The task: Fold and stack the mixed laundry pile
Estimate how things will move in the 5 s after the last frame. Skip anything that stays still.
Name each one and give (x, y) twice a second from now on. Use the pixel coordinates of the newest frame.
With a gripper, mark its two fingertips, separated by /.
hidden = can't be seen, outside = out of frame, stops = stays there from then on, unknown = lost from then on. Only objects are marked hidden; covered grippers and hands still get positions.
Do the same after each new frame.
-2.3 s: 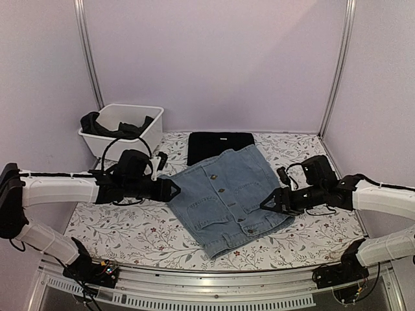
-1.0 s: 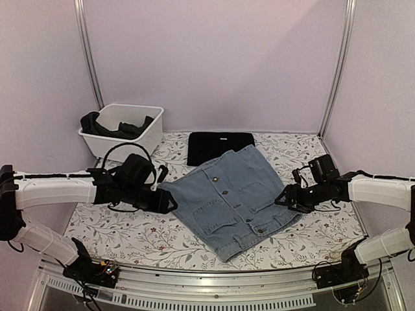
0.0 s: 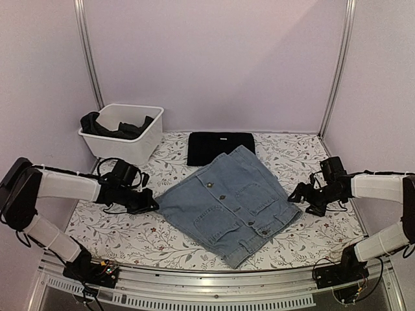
blue denim skirt: (231, 206) (224, 214) (223, 213) (223, 215) (224, 218) (223, 218) stops
left gripper: (159, 206)/(159, 208) (159, 218)/(159, 220) (158, 210)/(158, 212) (167, 225)/(167, 228) (178, 248)/(178, 250) (178, 231)/(178, 234) (178, 209)/(178, 211) (175, 158)/(175, 161) (181, 160)/(181, 163) (185, 164)/(185, 166) (183, 165)/(183, 166)
right gripper: (288, 199)/(289, 201) (285, 200)/(285, 201) (283, 196)/(284, 198) (277, 186)/(278, 188) (270, 175)/(271, 177) (269, 207)/(270, 209) (270, 225)/(271, 227) (275, 161)/(275, 164) (268, 163)/(268, 165) (264, 168)/(265, 170) (266, 172)/(267, 174)

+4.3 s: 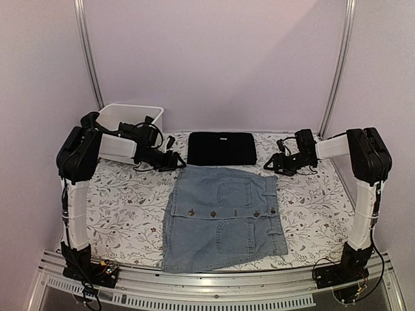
blue denim skirt: (220, 218) (220, 218) (220, 218) (221, 214) (222, 205) (223, 206) (222, 213) (222, 220) stops
left gripper: (185, 164)/(185, 166) (184, 164)/(184, 166) (182, 165)/(182, 166) (180, 163)/(180, 165) (177, 158)/(177, 160) (172, 168)/(172, 170) (167, 188)/(167, 190) (161, 209)/(161, 211) (167, 213)/(167, 215) (176, 216)/(176, 219) (182, 239)/(182, 240)
right gripper: (263, 167)/(264, 168) (265, 171)/(266, 173) (267, 175)/(268, 177) (269, 175)/(270, 177) (272, 167)/(273, 169) (274, 174)/(275, 176) (276, 192)/(277, 194) (278, 211)/(278, 212) (278, 206)/(278, 208) (274, 202)/(274, 204) (259, 234)/(260, 236)

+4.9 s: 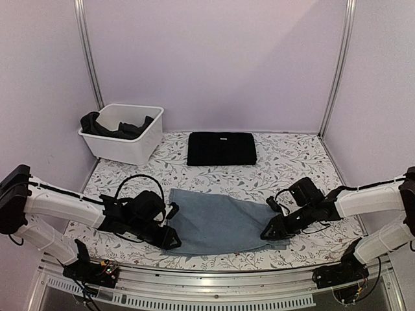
blue denim skirt: (222, 222) (215, 217) (208, 212) (205, 213) (205, 215) (205, 216) (200, 215) stops
left gripper: (181, 244)/(180, 246) (191, 204)/(191, 206) (201, 164)/(201, 166) (196, 160)/(196, 162) (190, 161)/(189, 163) (186, 191)/(186, 193) (183, 183)/(183, 185) (208, 207)/(208, 210) (244, 246)/(244, 250) (261, 262)/(261, 266) (258, 256)/(258, 260)
right gripper: (261, 236)/(261, 238) (251, 220)/(252, 222) (242, 203)/(243, 205) (243, 209)/(244, 211) (246, 209)/(246, 211) (241, 222)/(242, 225) (220, 238)/(221, 241) (218, 222)/(219, 224) (223, 195)/(225, 198) (216, 192)/(217, 195) (208, 206)/(208, 208)

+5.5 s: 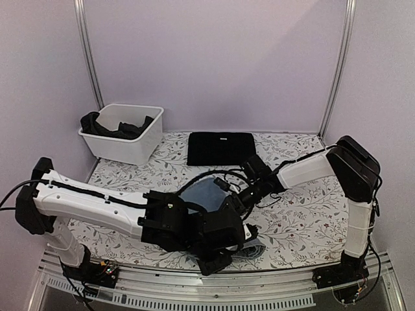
blue denim skirt: (203, 219) (202, 215) (200, 210) (199, 210) (199, 213) (200, 214) (201, 215) (201, 218) stops
left gripper: (241, 245)/(241, 248) (210, 213)/(209, 216) (188, 190)/(186, 193) (178, 191)/(177, 194) (173, 204)/(173, 206) (188, 235)/(187, 237) (186, 243)/(185, 245) (178, 246)/(177, 248) (170, 233)/(169, 236) (166, 210)/(166, 212) (178, 204)/(177, 206)
right gripper: (219, 218)/(220, 220) (210, 191)/(211, 193) (207, 177)/(209, 179) (215, 184)/(216, 187) (222, 197)/(222, 199) (226, 213)/(227, 216) (231, 219)/(232, 221) (231, 225)/(233, 227) (226, 212)/(228, 214) (218, 190)/(220, 193) (211, 192)/(212, 195)

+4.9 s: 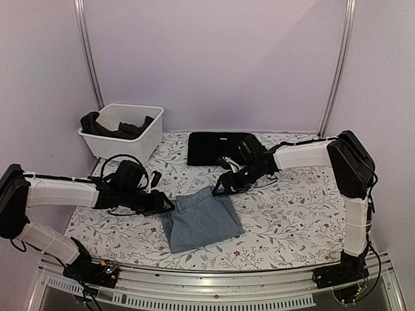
blue denim skirt: (201, 220) (201, 220) (201, 219) (201, 219) (201, 218) (203, 219) (205, 219) (206, 218) (206, 216) (207, 202) (213, 167)
left gripper: (174, 207)/(174, 209) (179, 201)/(179, 204) (181, 200)/(181, 203) (184, 199)/(184, 201) (185, 202)/(185, 204) (185, 213)/(185, 215) (181, 216)/(181, 218) (178, 211)/(177, 214) (182, 212)/(182, 215) (185, 195)/(184, 198) (194, 157)/(193, 160)
right gripper: (212, 192)/(213, 195) (208, 190)/(210, 193) (206, 187)/(208, 190) (205, 184)/(206, 187) (206, 188)/(207, 190) (209, 200)/(210, 203) (220, 210)/(221, 213) (233, 211)/(233, 214) (229, 208)/(230, 211) (232, 198)/(233, 200) (234, 163)/(235, 165)

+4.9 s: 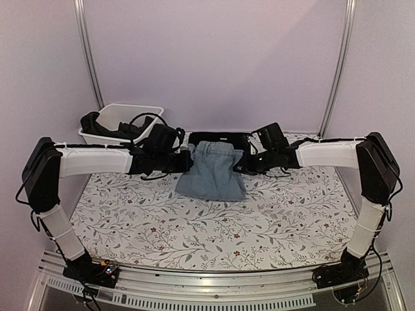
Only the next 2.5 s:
blue denim skirt: (212, 172) (223, 132) (220, 137) stops
left gripper: (193, 162)/(192, 165) (202, 127)/(202, 129) (202, 132)/(202, 135) (200, 122)/(200, 125) (179, 101)/(179, 104) (157, 106)/(157, 108)
right gripper: (233, 168)/(233, 170) (243, 125)/(244, 127) (240, 133)/(241, 135) (245, 125)/(246, 127) (264, 107)/(265, 109) (282, 114)/(283, 117)

